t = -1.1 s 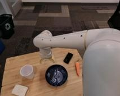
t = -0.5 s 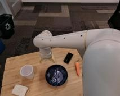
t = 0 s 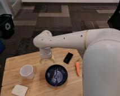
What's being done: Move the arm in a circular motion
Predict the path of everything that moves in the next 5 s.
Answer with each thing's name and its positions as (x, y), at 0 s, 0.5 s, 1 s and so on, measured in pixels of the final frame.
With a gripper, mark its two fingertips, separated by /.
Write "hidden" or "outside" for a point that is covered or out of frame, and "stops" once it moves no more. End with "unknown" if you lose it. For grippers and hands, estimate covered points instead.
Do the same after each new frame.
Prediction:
gripper with yellow fingers: (40, 63)/(54, 62) (40, 63)/(54, 62) (40, 63)/(54, 62) (40, 63)/(54, 62) (40, 63)/(54, 62) (40, 63)/(54, 62) (40, 63)/(54, 62) (40, 64)/(54, 63) (36, 69)/(51, 66) (28, 75)/(44, 68) (21, 75)/(37, 67)

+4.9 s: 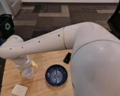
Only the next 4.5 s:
gripper with yellow fingers: (21, 76)/(38, 67) (18, 72)/(34, 63) (22, 63)/(36, 54) (34, 52)/(47, 48) (53, 48)/(65, 44) (66, 49)/(78, 47) (63, 60)/(77, 56) (52, 74)/(67, 66) (37, 81)/(53, 72) (25, 80)/(40, 68)

